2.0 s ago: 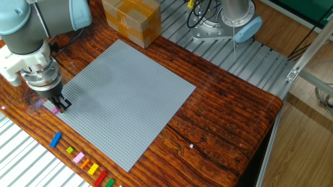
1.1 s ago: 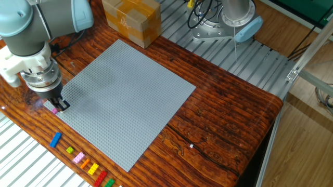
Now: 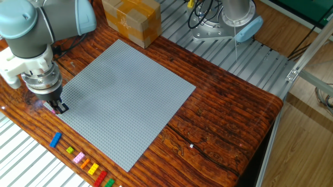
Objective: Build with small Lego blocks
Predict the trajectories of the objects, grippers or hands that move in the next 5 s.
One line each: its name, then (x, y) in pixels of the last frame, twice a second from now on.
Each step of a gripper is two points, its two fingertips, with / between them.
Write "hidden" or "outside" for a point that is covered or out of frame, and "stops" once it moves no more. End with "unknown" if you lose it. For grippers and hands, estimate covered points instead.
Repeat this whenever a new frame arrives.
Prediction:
gripper: (59, 113)/(59, 112) (57, 113)/(57, 113) (57, 113)/(56, 112) (57, 111)/(57, 110) (61, 112)/(57, 108) (64, 112)/(57, 105) (67, 113)/(57, 106) (66, 115)/(55, 111) (70, 116)/(59, 114) (70, 116)/(59, 116) (68, 113)/(59, 113)

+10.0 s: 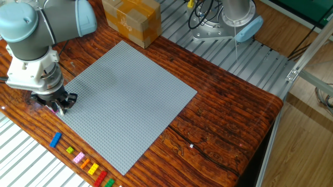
gripper: (66, 111)/(56, 110) (64, 112)/(54, 110) (64, 112)/(53, 111) (63, 114)/(52, 113) (62, 116)/(53, 114) (60, 116)/(54, 115) (59, 114)/(56, 113) (63, 115)/(58, 114) (69, 115)/(59, 113) (68, 114)/(58, 113) (66, 113)/(58, 112)

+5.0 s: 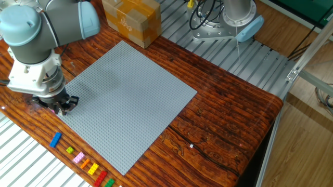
gripper: (66, 113)/(58, 112) (67, 113)/(58, 112) (67, 113)/(59, 112) (65, 113)/(60, 112) (63, 112)/(62, 112) (63, 113)/(63, 113) (59, 114)/(59, 114) (60, 115)/(60, 115) (61, 113)/(60, 113) stops

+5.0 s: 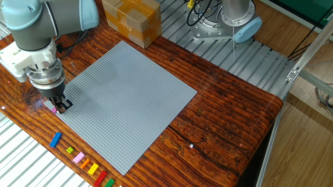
gripper: (62, 112)/(61, 111) (62, 112)/(62, 112) (62, 112)/(62, 111) (62, 112)/(62, 112) (62, 113)/(62, 112) (62, 113)/(62, 113) (63, 114)/(63, 113) (64, 113)/(63, 112) (68, 111)/(63, 107) stops

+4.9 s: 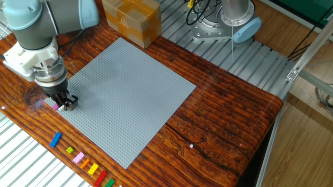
gripper: (69, 110)/(62, 106) (68, 109)/(62, 105) (69, 109)/(62, 105) (70, 107)/(62, 103) (70, 106)/(63, 101) (71, 103)/(63, 98) (68, 102)/(63, 99) (63, 105)/(63, 105) (65, 115)/(58, 108) (67, 123)/(55, 114) (63, 130)/(52, 123)

